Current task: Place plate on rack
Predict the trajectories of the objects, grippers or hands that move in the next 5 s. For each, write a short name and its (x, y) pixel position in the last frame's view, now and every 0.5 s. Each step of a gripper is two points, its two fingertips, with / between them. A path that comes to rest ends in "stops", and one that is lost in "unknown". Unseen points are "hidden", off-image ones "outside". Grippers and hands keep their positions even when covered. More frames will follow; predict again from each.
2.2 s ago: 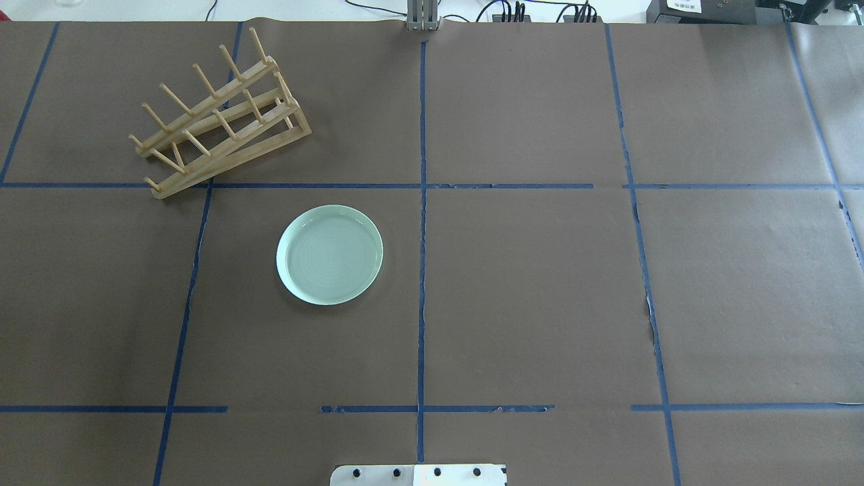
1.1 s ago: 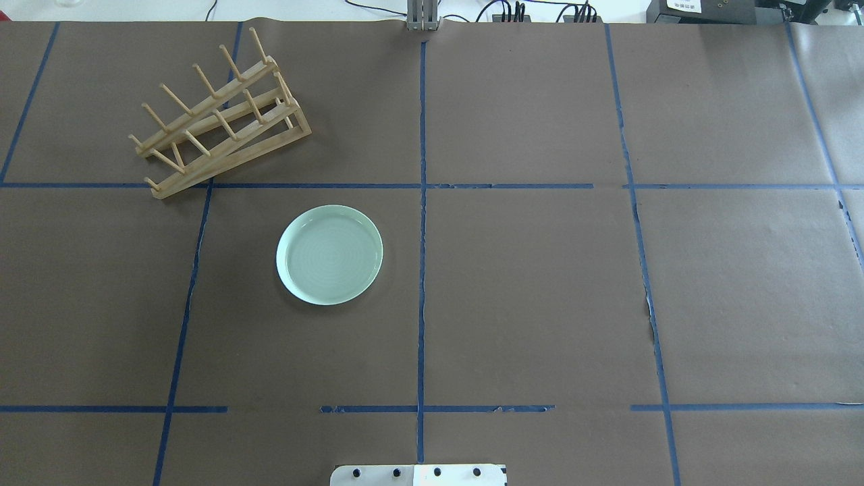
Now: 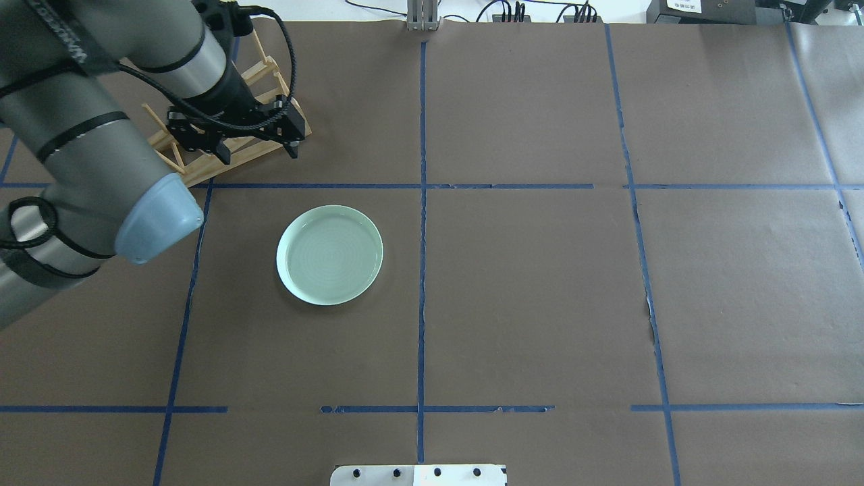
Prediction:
pale green plate: (329, 255) (329, 255) (329, 255) (329, 255) (329, 255) (328, 254) (319, 242) (272, 192) (172, 90) (98, 15) (91, 22)
robot's left gripper: (232, 160)/(294, 155) (309, 205)/(366, 203) (350, 242)/(400, 241) (353, 246)/(401, 244) (356, 248)/(397, 246) (367, 249)/(386, 248) (373, 243)/(375, 243) (341, 207)/(343, 207) (234, 74)/(236, 73) outside outside

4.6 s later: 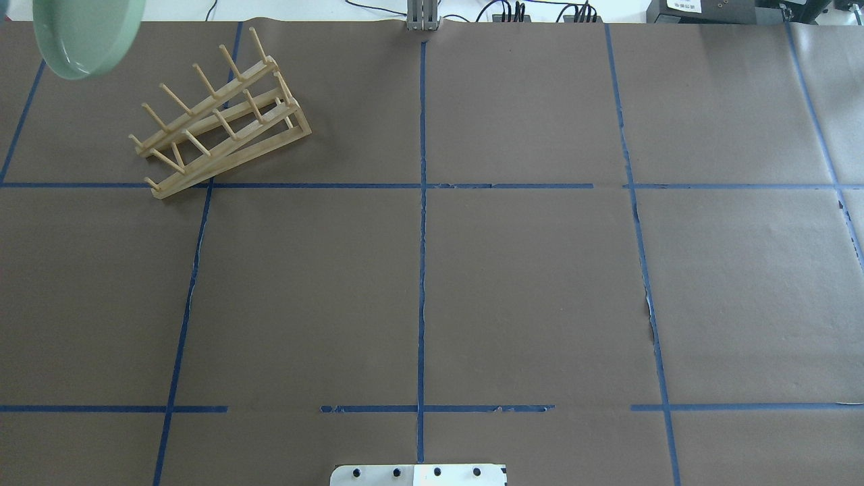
pale green plate: (89, 5) (92, 27) (137, 27) (187, 25) (212, 24) (229, 24) (238, 29) (243, 41) (247, 50) (252, 55) (255, 59)
robot's left gripper: outside outside outside outside outside outside outside (229, 1)/(230, 0) (234, 18)/(234, 17) (228, 31)/(234, 9) (214, 40)/(225, 1)

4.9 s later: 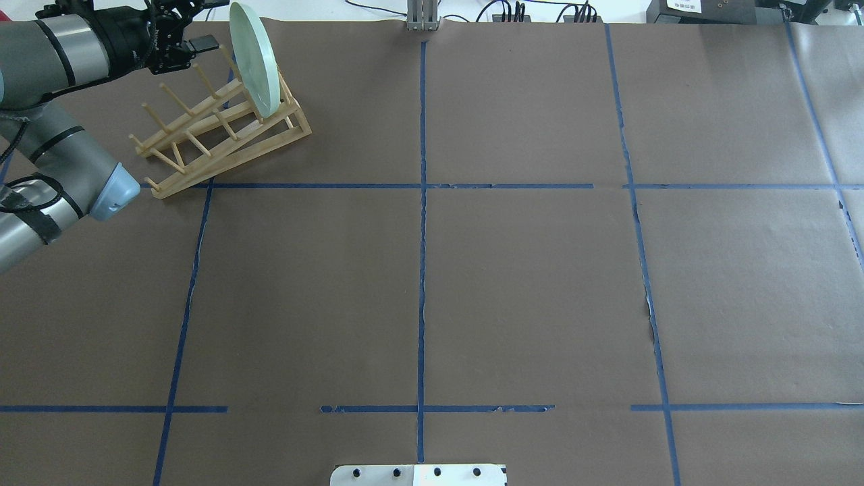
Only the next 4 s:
robot's left gripper: (218, 41)/(227, 0) (178, 41)/(198, 13) (50, 41)/(88, 33) outside outside outside outside outside outside

